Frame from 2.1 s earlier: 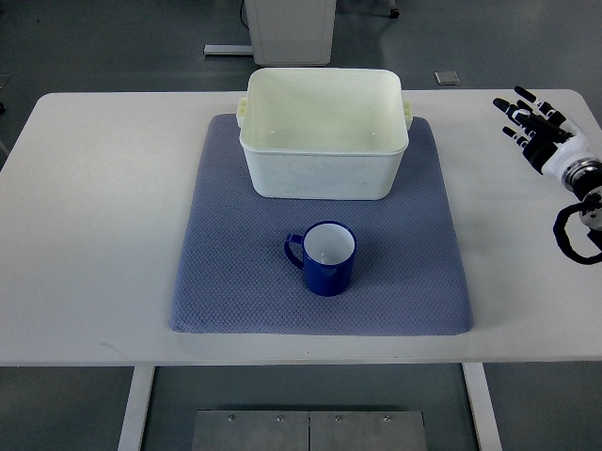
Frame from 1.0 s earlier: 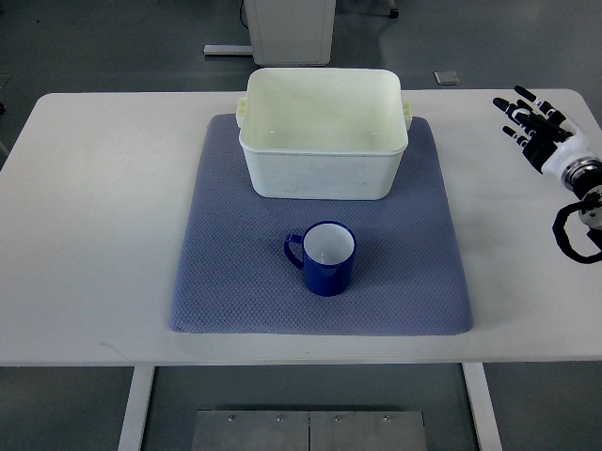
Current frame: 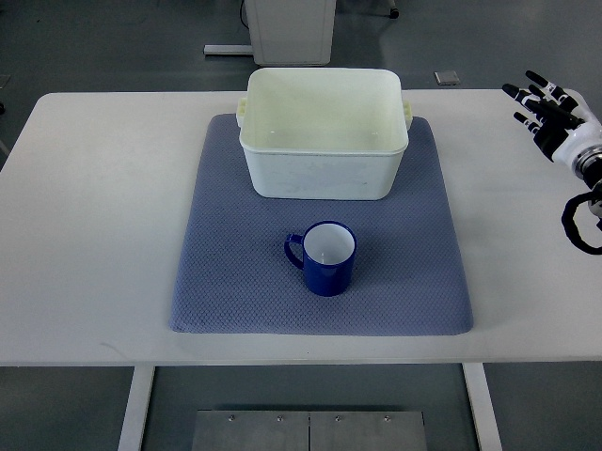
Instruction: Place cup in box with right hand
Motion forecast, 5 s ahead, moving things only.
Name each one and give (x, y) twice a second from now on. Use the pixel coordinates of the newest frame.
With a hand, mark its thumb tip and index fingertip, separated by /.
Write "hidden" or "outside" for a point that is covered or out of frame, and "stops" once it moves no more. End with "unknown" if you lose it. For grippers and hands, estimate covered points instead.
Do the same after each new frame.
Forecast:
black and white robot hand: (503, 86)/(527, 72) (489, 90)/(512, 66) (474, 93)/(497, 60) (460, 98)/(483, 55) (494, 153)/(514, 100) (493, 214)/(506, 153) (463, 260)/(469, 195) (425, 274)/(429, 209) (380, 278)/(383, 213) (353, 284)/(355, 218) (340, 287)/(341, 222)

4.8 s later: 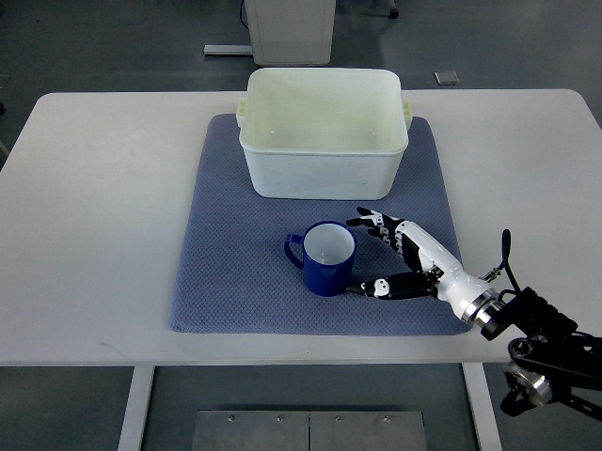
blue enamel cup: (326, 258) (326, 258) (326, 258) (326, 258) (326, 258) (322, 257) (318, 255) (318, 251) (326, 244) (327, 212) (322, 153)
black and white robot hand: (346, 288)/(347, 223) (332, 286)/(332, 221) (326, 283)/(326, 219) (311, 285)/(311, 222) (302, 283)/(304, 222) (296, 278)/(296, 221) (292, 270)/(293, 218) (291, 262)/(294, 212) (298, 256)/(301, 204) (298, 224)/(302, 168) (291, 160)/(298, 105)

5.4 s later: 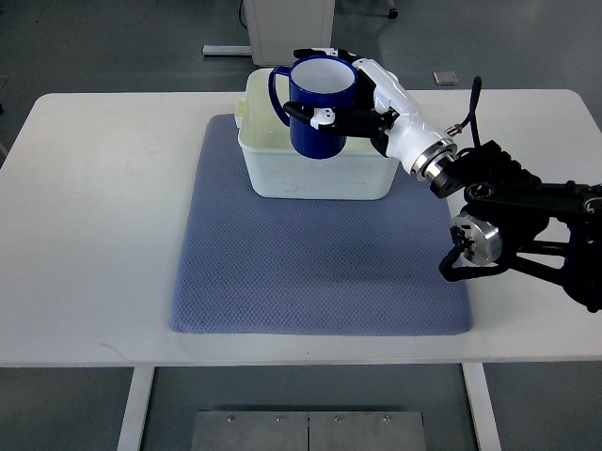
blue enamel cup: (318, 105) (305, 83) (324, 74) (338, 74) (340, 75) (345, 79) (347, 86) (344, 88) (347, 91) (354, 116) (350, 152)
black and white robot hand: (284, 107)/(294, 54) (269, 78)/(286, 33) (288, 64)/(313, 28) (303, 61)/(329, 30) (307, 64)/(330, 32) (313, 69)/(334, 38) (316, 77)/(335, 45) (313, 81)/(331, 48) (315, 85)/(333, 50) (316, 91)/(335, 50) (320, 85)/(342, 42)

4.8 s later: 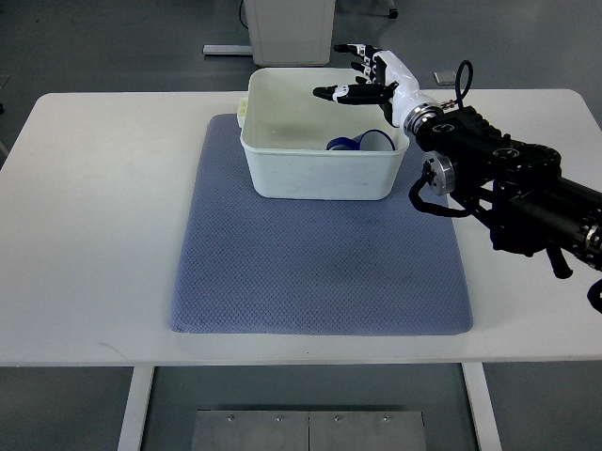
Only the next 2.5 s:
blue enamel cup: (362, 151) (332, 153) (325, 153) stops
black and white robot hand: (314, 92)/(335, 48) (329, 73)/(352, 32) (379, 58)/(405, 17) (451, 75)/(482, 44) (478, 105)/(507, 83) (463, 126)/(489, 108)

